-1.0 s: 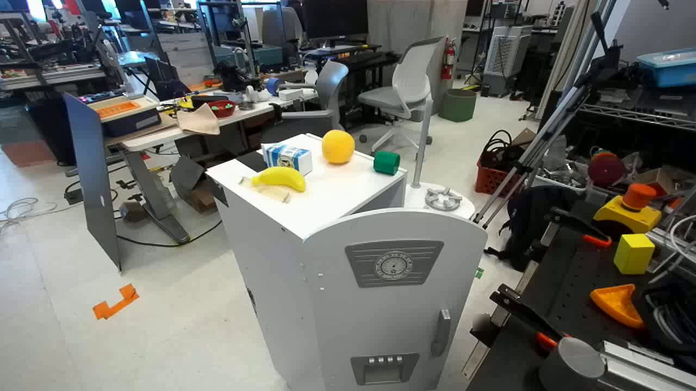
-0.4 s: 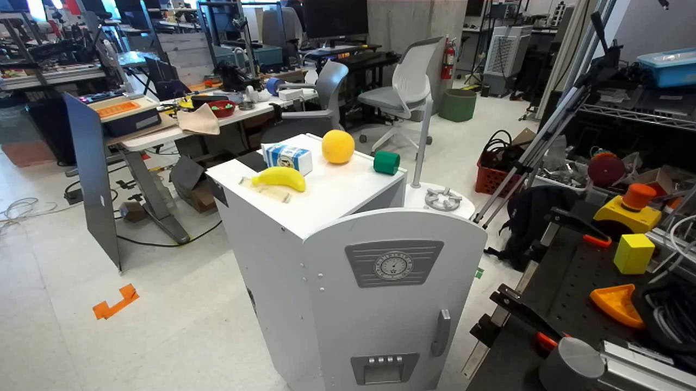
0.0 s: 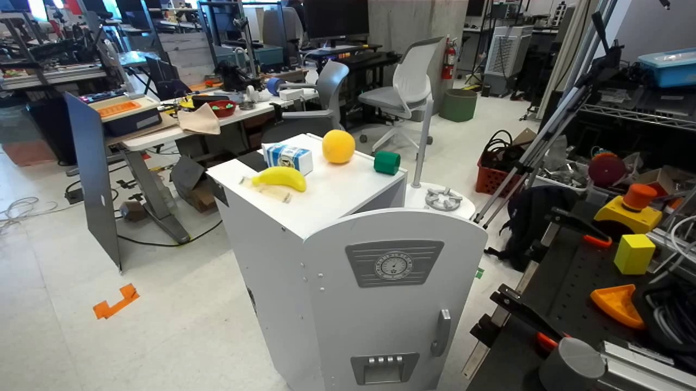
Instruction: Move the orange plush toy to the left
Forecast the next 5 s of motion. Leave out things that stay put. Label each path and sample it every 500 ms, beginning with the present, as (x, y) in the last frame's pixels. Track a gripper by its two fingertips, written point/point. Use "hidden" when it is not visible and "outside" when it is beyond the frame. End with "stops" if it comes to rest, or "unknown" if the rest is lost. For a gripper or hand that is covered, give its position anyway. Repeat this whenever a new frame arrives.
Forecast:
orange plush ball: (338, 147) (338, 147) (338, 147) (338, 147) (338, 147) (338, 147) (338, 147) (339, 147) (338, 141) (319, 136) (311, 143)
gripper: outside (471, 9)/(405, 2) (372, 63)/(310, 52) (343, 90)/(291, 81) (346, 106)/(302, 101) (359, 129)/(320, 129) (363, 139)/(326, 140) (356, 144)/(329, 144) (346, 143)/(337, 143) (327, 130)/(319, 130) (306, 145)/(297, 146)

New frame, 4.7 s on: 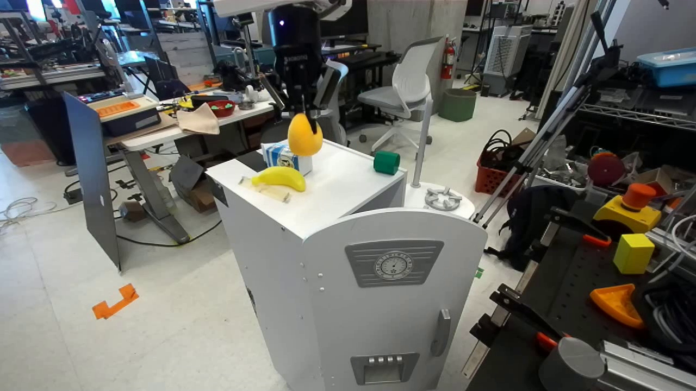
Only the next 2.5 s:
orange plush ball: (304, 135) (316, 150) (327, 166) (338, 180) stops
gripper: (313, 134)/(304, 135) (308, 150)/(300, 151) (326, 163)/(317, 165) (344, 176)/(335, 178) (351, 172)/(329, 179) (331, 147)/(283, 156)

